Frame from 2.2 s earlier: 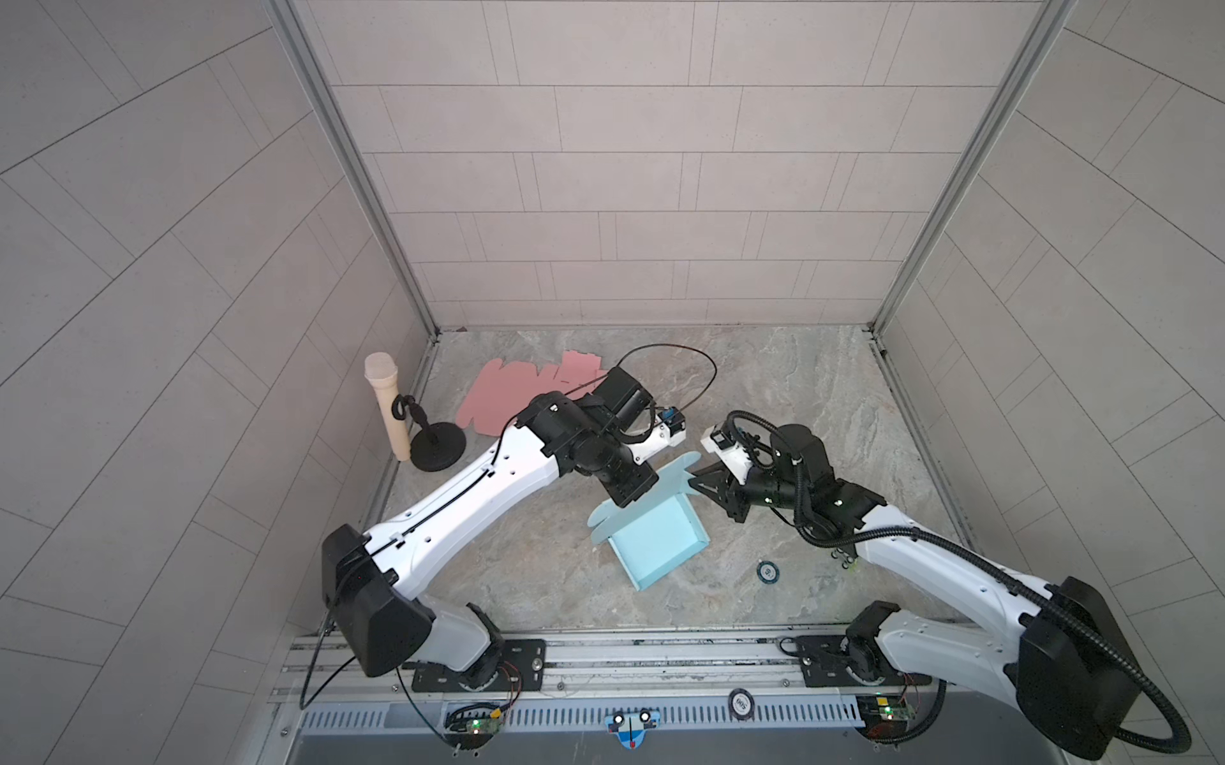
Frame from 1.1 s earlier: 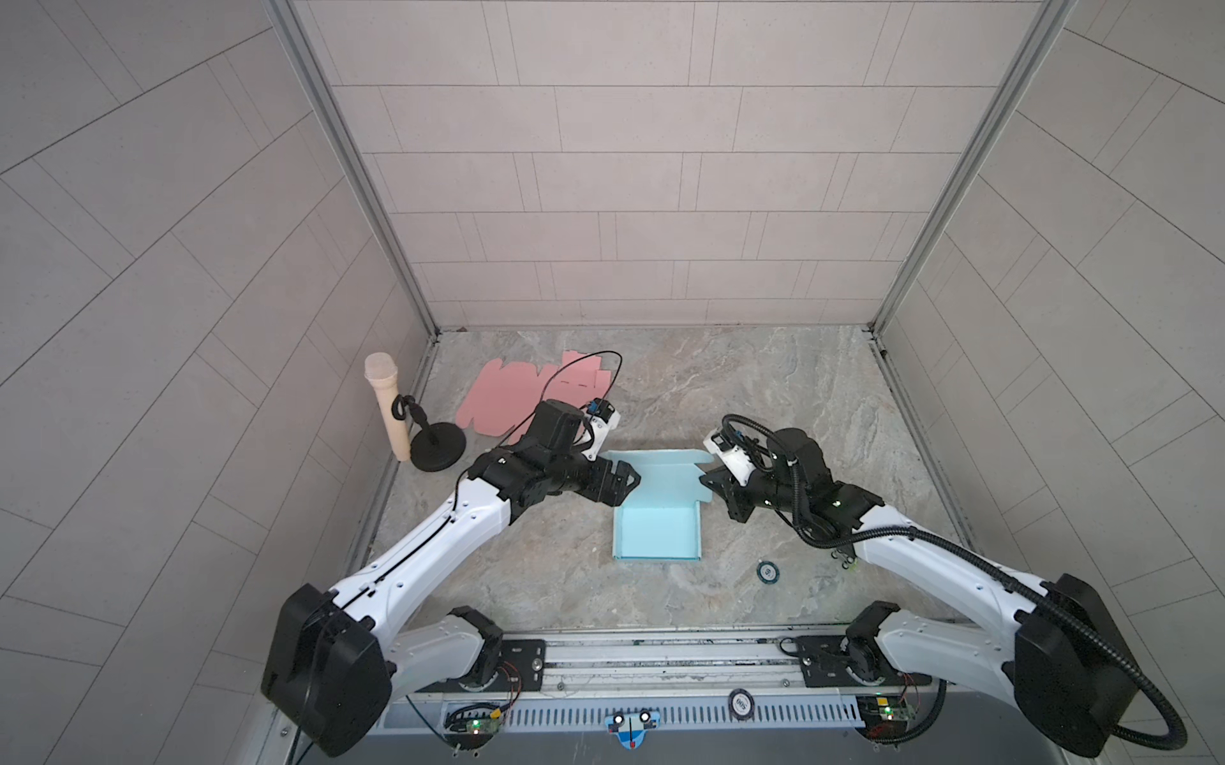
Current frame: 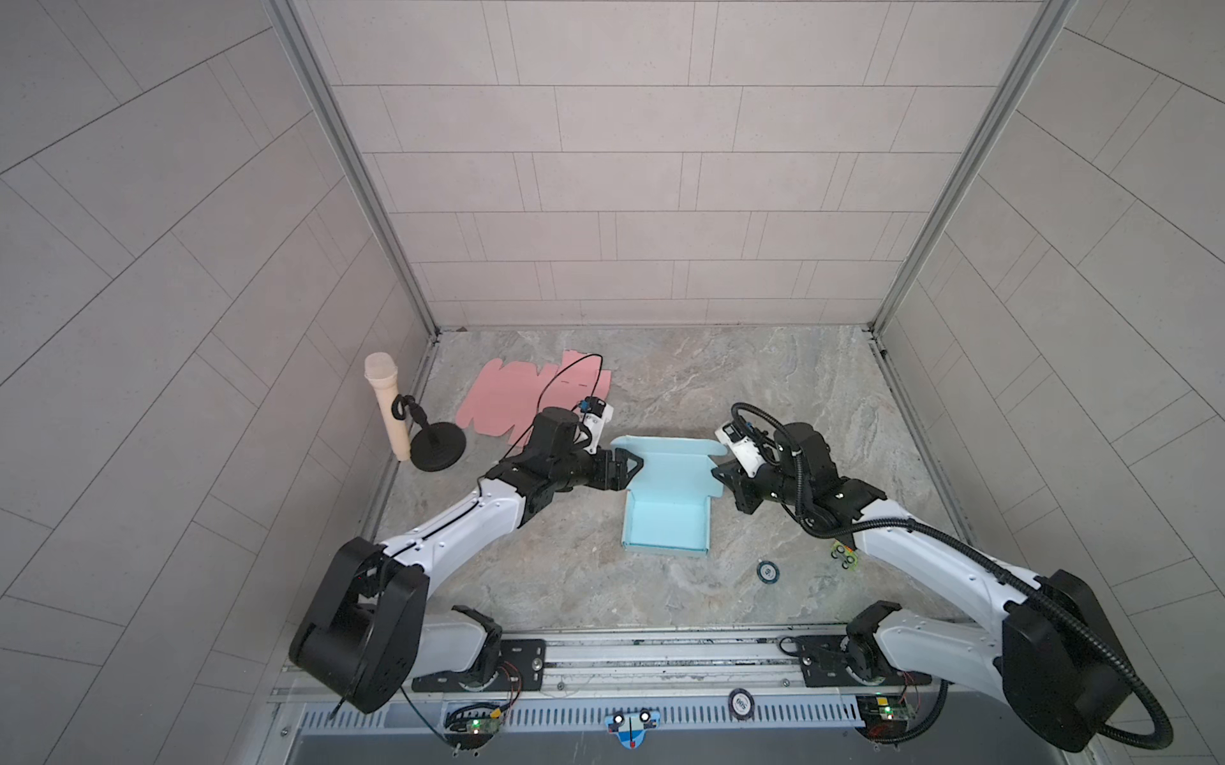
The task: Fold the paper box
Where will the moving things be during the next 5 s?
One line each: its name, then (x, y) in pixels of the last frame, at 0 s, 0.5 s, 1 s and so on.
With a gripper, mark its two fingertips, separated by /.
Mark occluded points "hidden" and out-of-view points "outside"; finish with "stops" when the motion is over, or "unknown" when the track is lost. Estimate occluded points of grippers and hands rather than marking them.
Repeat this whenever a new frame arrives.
light blue paper box: (670, 493) (672, 492) (674, 492) (676, 490) (677, 481) (674, 466) (674, 461) (676, 471) (678, 482) (682, 498) (687, 507)
left gripper: (636, 470)/(645, 461) (629, 469)/(639, 459) (626, 472)/(634, 462) (626, 475)/(633, 466) (631, 472)/(637, 461) (631, 460)/(637, 449) (634, 455)/(639, 444) (641, 477)/(645, 465) (649, 499)/(651, 486) (649, 513)/(653, 500) (652, 524)/(654, 511)
right gripper: (710, 474)/(716, 467) (714, 470)/(720, 463) (714, 470)/(720, 463) (716, 468)/(722, 461) (717, 462)/(721, 453) (710, 459)/(712, 448) (702, 465)/(704, 453) (701, 480)/(703, 469) (701, 495)/(702, 484) (710, 511)/(712, 498) (727, 500)/(727, 483)

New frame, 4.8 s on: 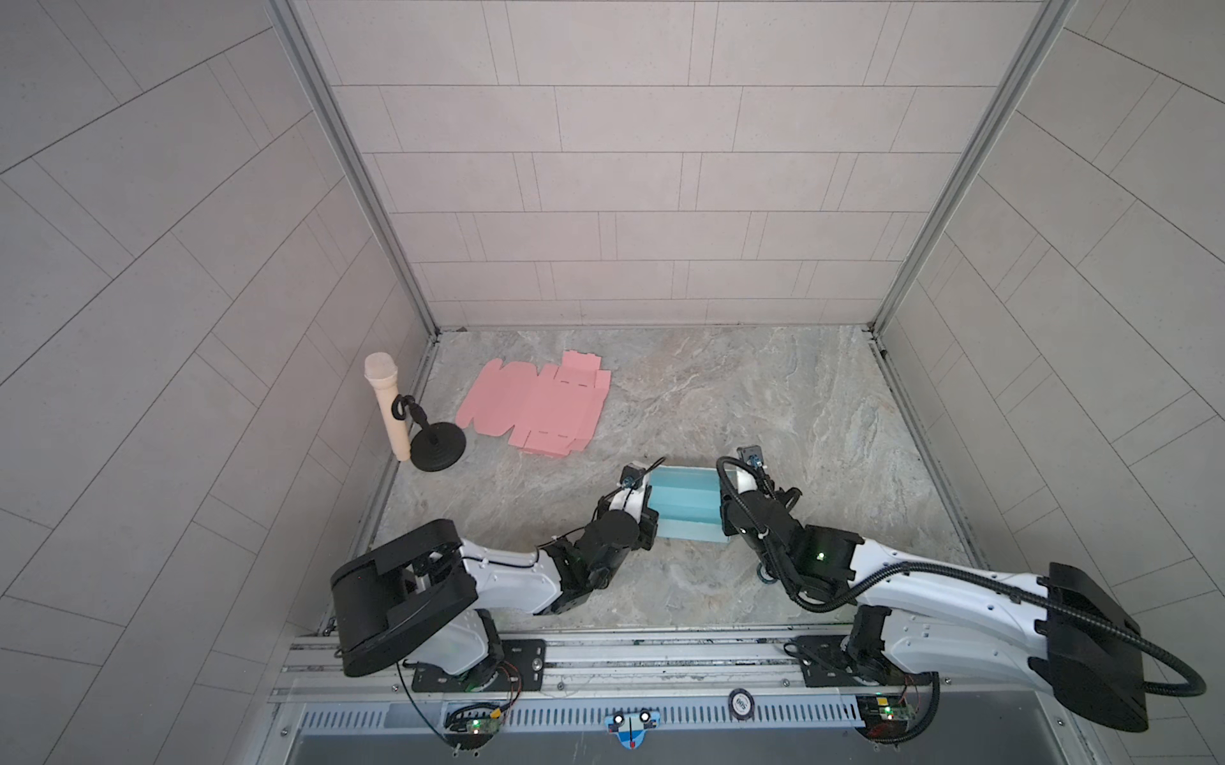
light blue paper box: (687, 505) (687, 511) (680, 524) (672, 524) stops
left gripper: (653, 522)/(655, 509) (651, 528)/(653, 514) (641, 545)/(647, 532) (641, 541)/(620, 533) (631, 522)/(609, 525) (646, 520)/(642, 504) (654, 522)/(660, 496) (651, 527)/(659, 501) (647, 529)/(655, 504) stops
right gripper: (723, 516)/(725, 503) (733, 467)/(731, 444) (699, 505)/(697, 486) (687, 524)/(689, 508) (682, 536)/(685, 522) (688, 541)/(689, 523) (695, 540)/(695, 520) (698, 542)/(697, 520) (698, 551)/(698, 529) (702, 548)/(702, 525) (693, 534)/(691, 512)

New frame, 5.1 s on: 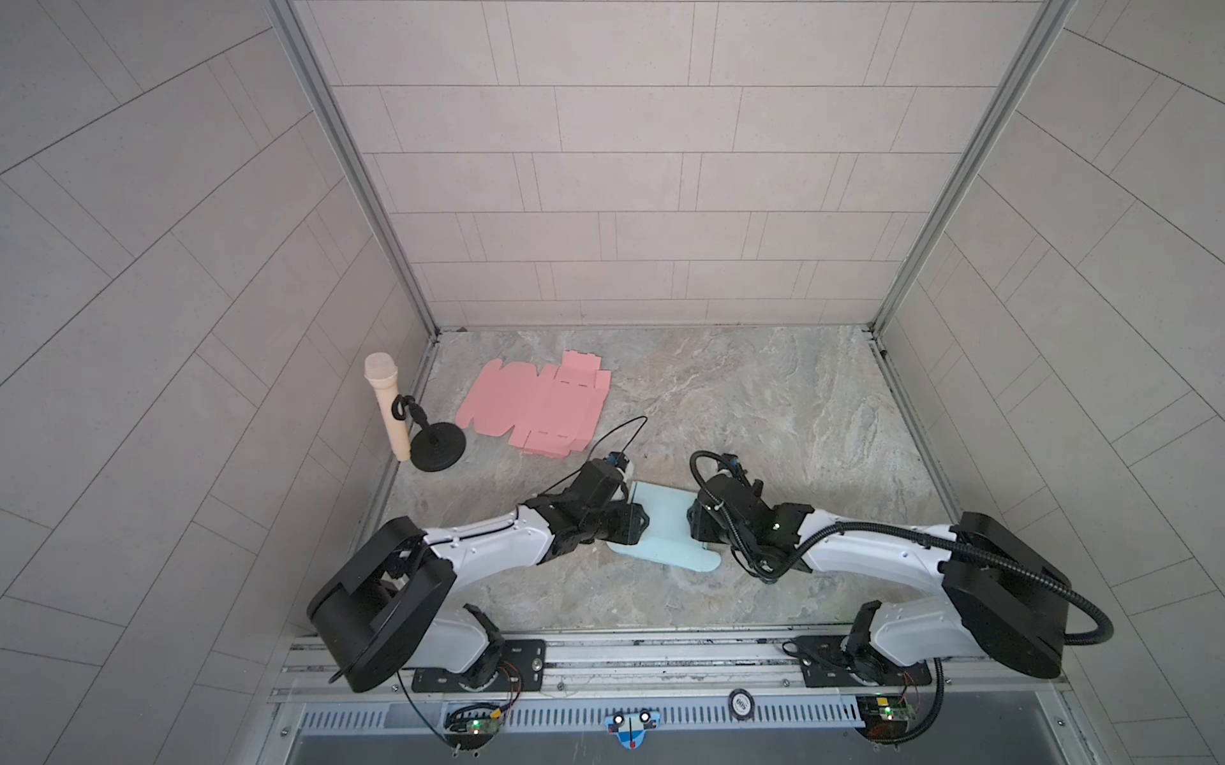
left gripper: (639, 535)/(647, 511) (635, 534)/(643, 511) (631, 532)/(640, 508) (630, 549)/(639, 525) (632, 560)/(639, 538) (632, 562)/(640, 541) (636, 564)/(643, 543) stops
right gripper: (691, 532)/(689, 511) (681, 518)/(681, 497) (680, 517)/(680, 494) (681, 536)/(680, 513) (681, 551)/(679, 528) (675, 559)/(673, 536) (670, 562)/(666, 539) stops

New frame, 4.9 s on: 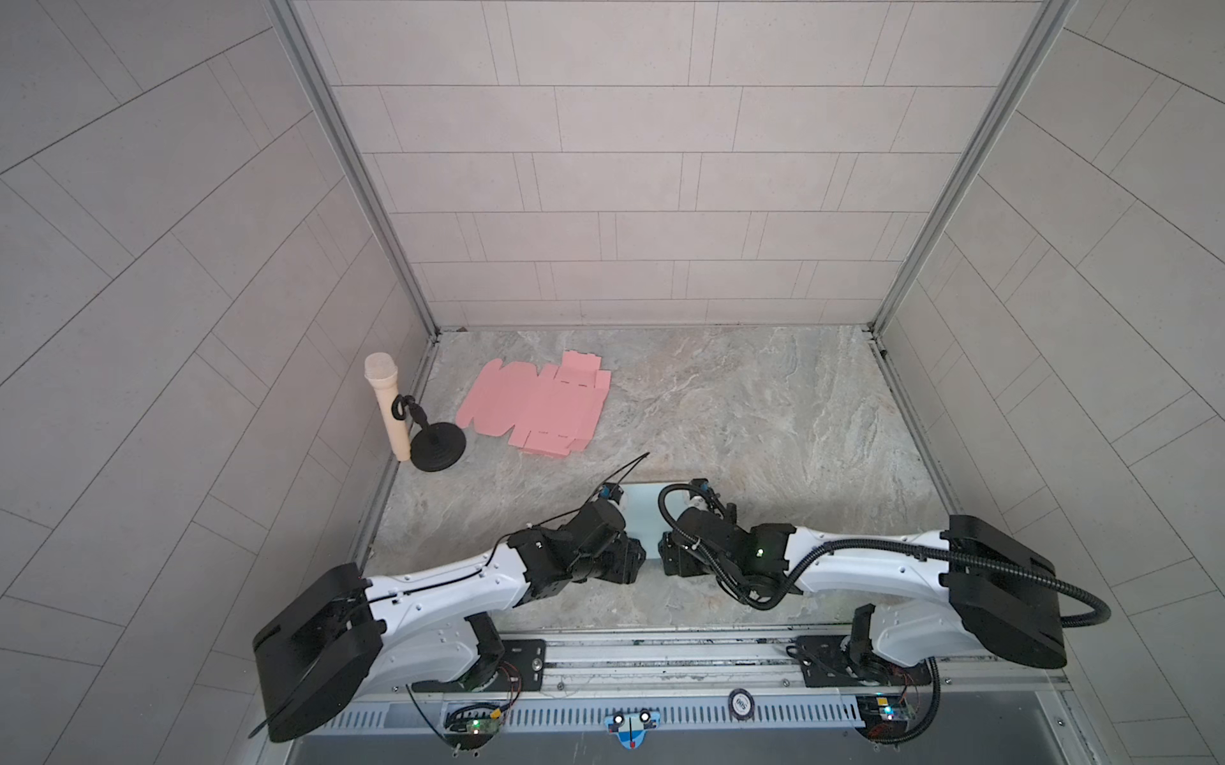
left gripper: (637, 570)/(645, 551) (636, 570)/(643, 551) (636, 568)/(643, 549) (636, 568)/(641, 549) (636, 566)/(641, 547) (635, 564)/(641, 544) (635, 560)/(640, 540) (634, 557)/(640, 536) (636, 552)/(642, 531) stops
right gripper: (664, 566)/(660, 545) (670, 566)/(666, 545) (668, 566)/(666, 545) (669, 567)/(665, 544) (674, 562)/(670, 539) (679, 547)/(675, 524) (669, 528)/(664, 504) (659, 509)/(652, 484) (650, 495)/(644, 470) stops

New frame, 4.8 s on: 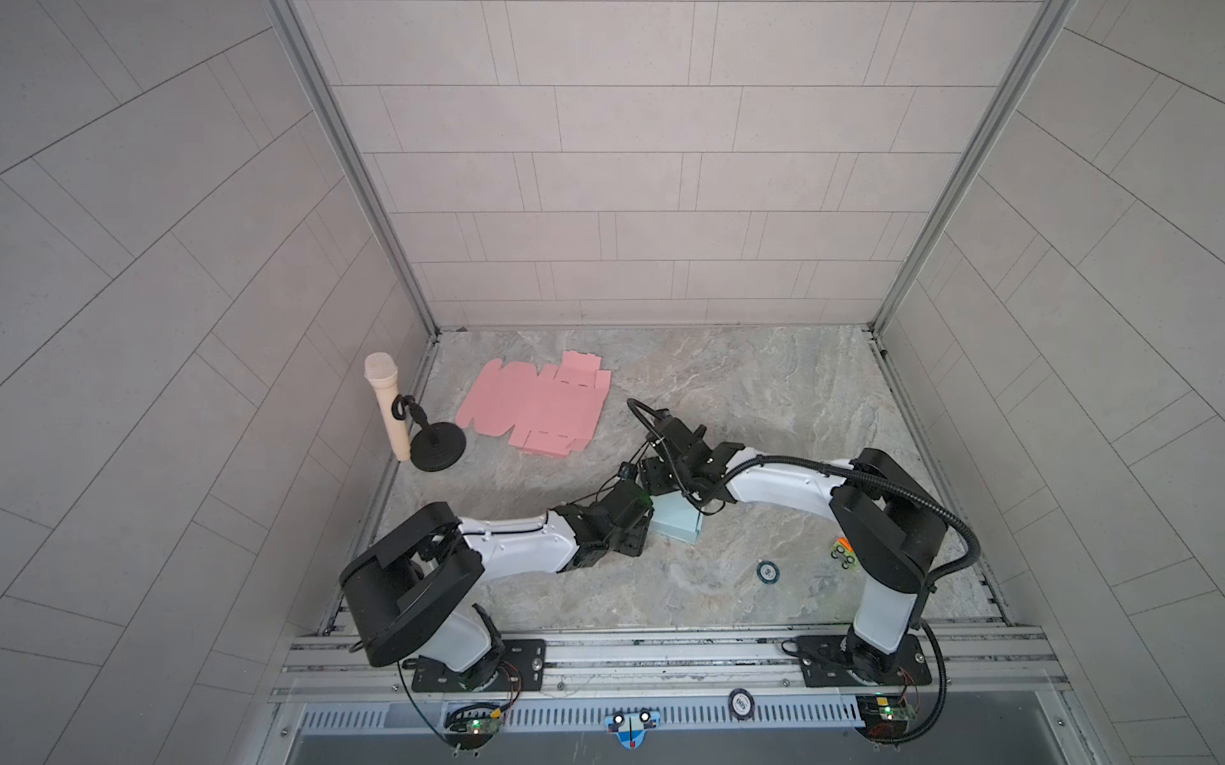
left gripper: (641, 545)/(649, 522) (632, 553)/(639, 530) (652, 568)/(661, 548) (666, 577)/(675, 558) (667, 576)/(677, 557) (668, 579)/(681, 559) (664, 568)/(681, 547) (649, 530)/(661, 510) (634, 492)/(641, 472) (637, 518)/(648, 500) (646, 540)/(657, 521)
right gripper: (647, 490)/(639, 467) (651, 505)/(643, 478) (662, 503)/(659, 477) (666, 503)/(667, 478) (662, 504)/(666, 479) (665, 501)/(668, 475) (670, 507)/(672, 481) (675, 532)/(673, 506) (680, 557)/(674, 532) (683, 548)/(678, 525) (691, 533)/(686, 512)

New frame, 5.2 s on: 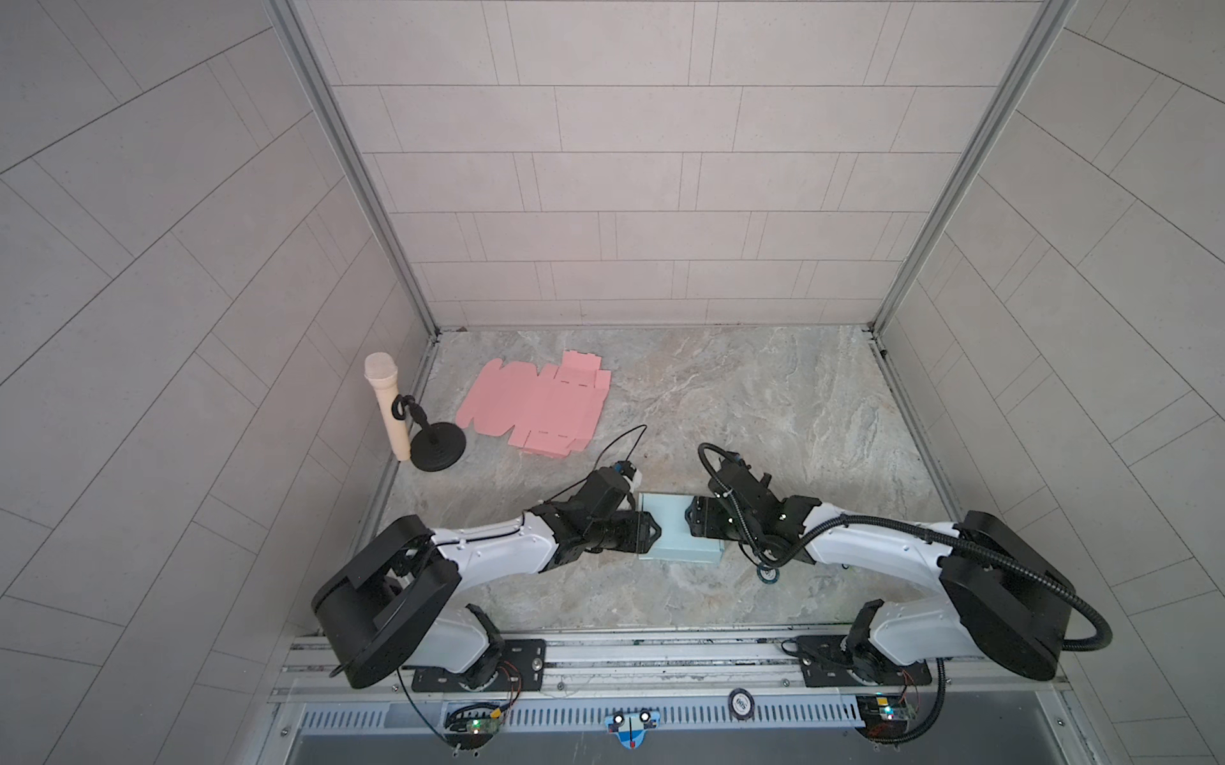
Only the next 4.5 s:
light blue paper box: (681, 528) (687, 528) (701, 507) (714, 486) (718, 438) (719, 401) (718, 387) (716, 388) (708, 388) (705, 387)
left gripper: (649, 547)/(660, 528) (655, 553)/(664, 534) (671, 526)/(680, 509) (687, 499)/(697, 484) (692, 447)/(699, 432) (694, 407)/(700, 393) (693, 393)/(699, 379) (701, 386)/(696, 363) (689, 369)/(675, 346) (642, 400)/(632, 374)
right gripper: (691, 530)/(687, 509) (695, 524)/(691, 503) (708, 502)/(706, 482) (722, 480)/(722, 461) (723, 430)/(725, 413) (723, 391)/(727, 375) (720, 377)/(724, 360) (712, 375)/(720, 353) (710, 378)/(718, 352) (705, 427)/(706, 398)

